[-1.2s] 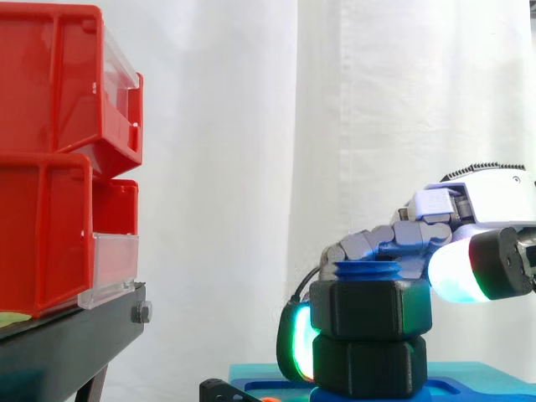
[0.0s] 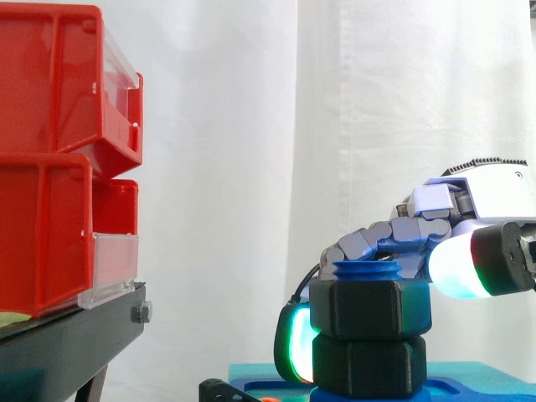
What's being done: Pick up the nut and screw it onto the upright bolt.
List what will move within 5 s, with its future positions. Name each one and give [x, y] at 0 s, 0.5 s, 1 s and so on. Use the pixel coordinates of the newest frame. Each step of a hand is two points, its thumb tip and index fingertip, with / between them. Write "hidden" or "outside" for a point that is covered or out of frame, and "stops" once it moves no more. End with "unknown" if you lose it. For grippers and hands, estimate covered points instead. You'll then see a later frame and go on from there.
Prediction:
robot hand with glowing fingertips: [435, 268]/[304, 372] [435, 269]/[303, 371] [432, 260]/[300, 364] [428, 250]/[297, 355] [425, 243]/[294, 351] [425, 254]/[292, 363] [425, 264]/[289, 375] [434, 255]/[283, 369] [467, 290]/[293, 384] [487, 312]/[291, 393] [480, 302]/[294, 389]

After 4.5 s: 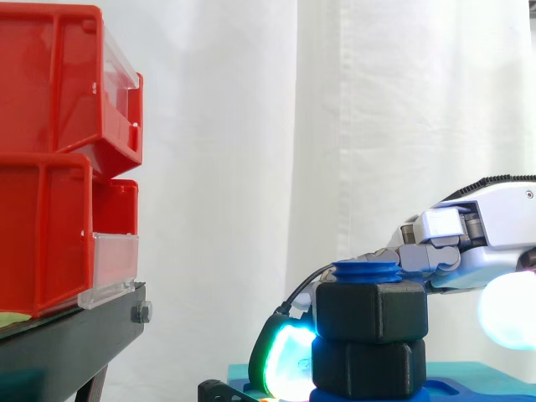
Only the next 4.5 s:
robot hand with glowing fingertips: [487, 312]/[291, 393] [480, 302]/[294, 389] [474, 285]/[299, 380] [472, 269]/[303, 365] [461, 235]/[301, 334] [514, 161]/[364, 252] [534, 77]/[432, 169] [534, 107]/[465, 185] [534, 137]/[497, 200] [534, 168]/[529, 216]

